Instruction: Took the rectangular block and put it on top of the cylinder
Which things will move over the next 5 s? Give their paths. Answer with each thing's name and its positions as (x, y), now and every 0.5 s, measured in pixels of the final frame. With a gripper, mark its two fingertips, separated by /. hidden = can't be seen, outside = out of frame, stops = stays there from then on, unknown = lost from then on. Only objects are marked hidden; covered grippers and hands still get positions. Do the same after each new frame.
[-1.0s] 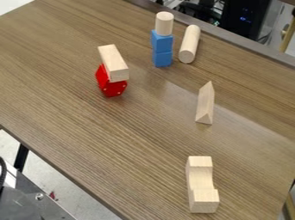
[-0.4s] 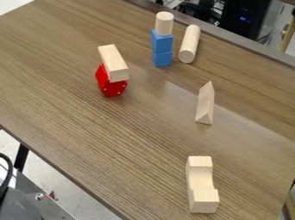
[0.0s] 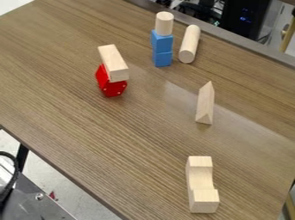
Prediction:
rectangular wooden block: (113, 63) (113, 63) (113, 63) (113, 63) (113, 63) (113, 63) (113, 63) (113, 57) (122, 26) hidden (174, 0)
black robot gripper: outside (178, 53)/(223, 45) (150, 84)/(194, 78) (107, 86)/(151, 80) (98, 83)/(139, 78) (105, 73)/(143, 69) (105, 71)/(137, 68) (103, 65)/(127, 62) (111, 34)/(136, 30) outside outside

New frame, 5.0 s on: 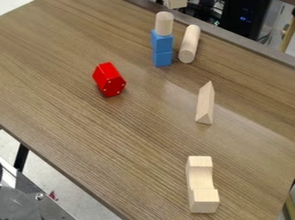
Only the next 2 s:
rectangular wooden block: (174, 0) (171, 5) (169, 9) (168, 11) (168, 11)
black robot gripper: outside (162, 8)/(186, 6) (160, 14)/(183, 10) (158, 15)/(183, 12) (154, 15)/(184, 12)

